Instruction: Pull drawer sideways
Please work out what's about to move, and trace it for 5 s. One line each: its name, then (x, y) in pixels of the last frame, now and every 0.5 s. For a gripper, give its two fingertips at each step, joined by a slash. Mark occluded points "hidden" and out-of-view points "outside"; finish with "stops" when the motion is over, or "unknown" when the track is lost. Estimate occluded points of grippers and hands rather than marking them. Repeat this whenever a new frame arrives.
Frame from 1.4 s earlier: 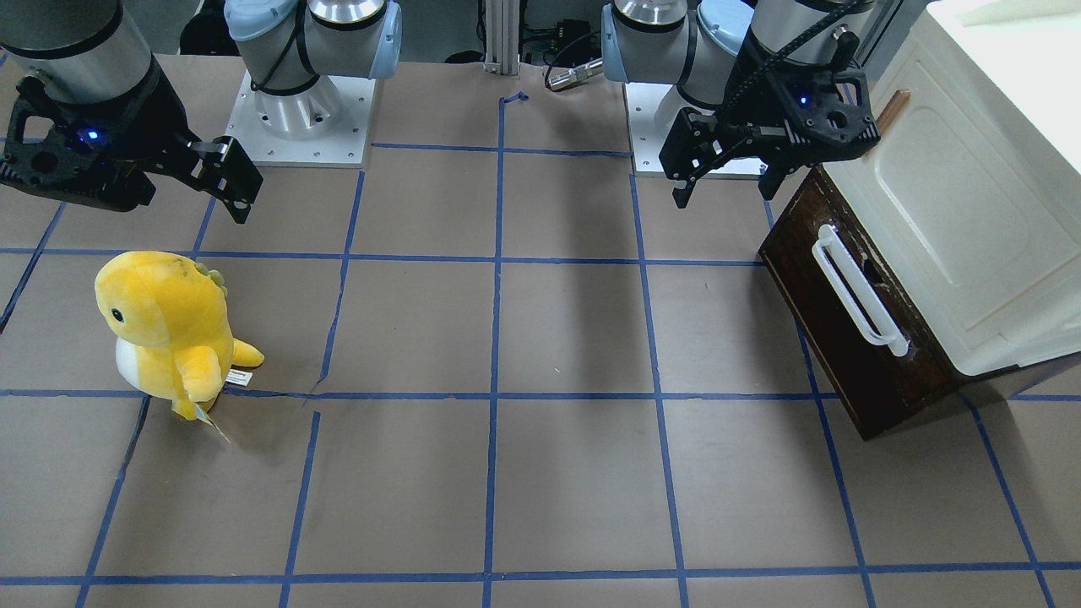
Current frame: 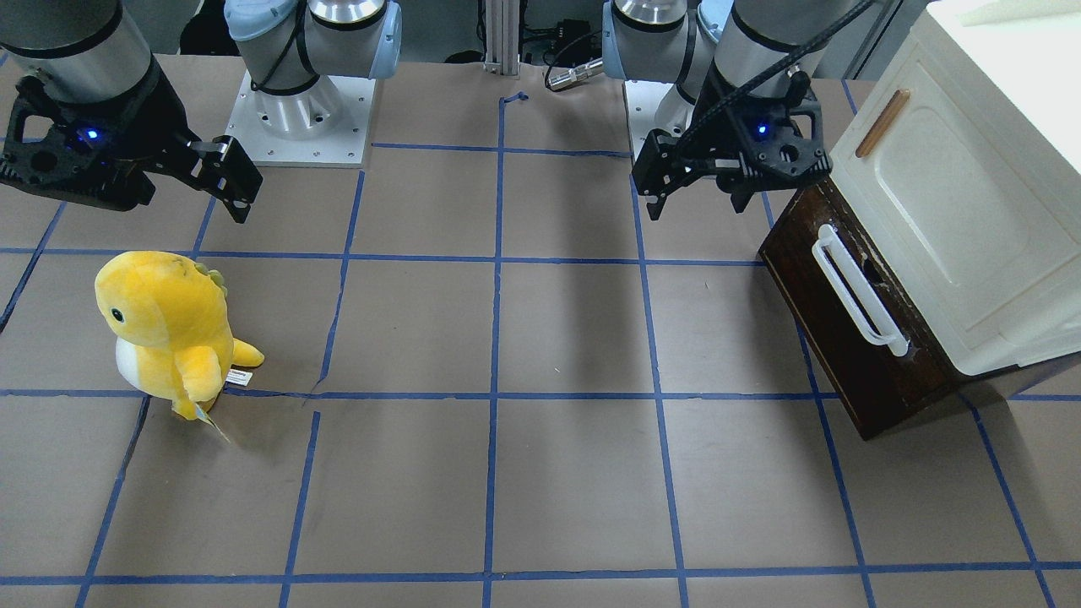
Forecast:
robot's left gripper: (732, 208)/(655, 215) (698, 249)/(625, 260) (721, 256)/(656, 268) (782, 261)/(723, 269) (837, 266)/(779, 273) (860, 268)/(806, 277) (864, 277)/(825, 285) (856, 282)/(840, 286) (852, 285)/(836, 288) (842, 288)/(827, 290) (831, 291)/(817, 293)

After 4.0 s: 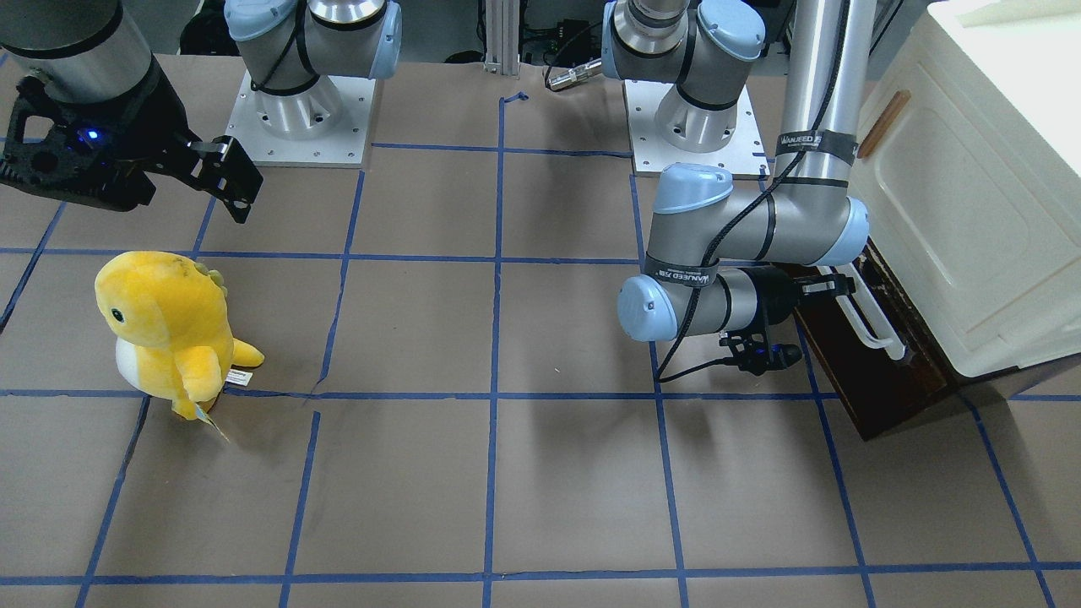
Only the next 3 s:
dark brown drawer with white handle: (861, 301) (857, 302) (853, 303) (847, 304) stops
robot's left gripper: (852, 285)/(836, 288) (841, 288)/(826, 290) (831, 291)/(816, 293) (816, 293)/(802, 296) (801, 293)/(788, 295) stops

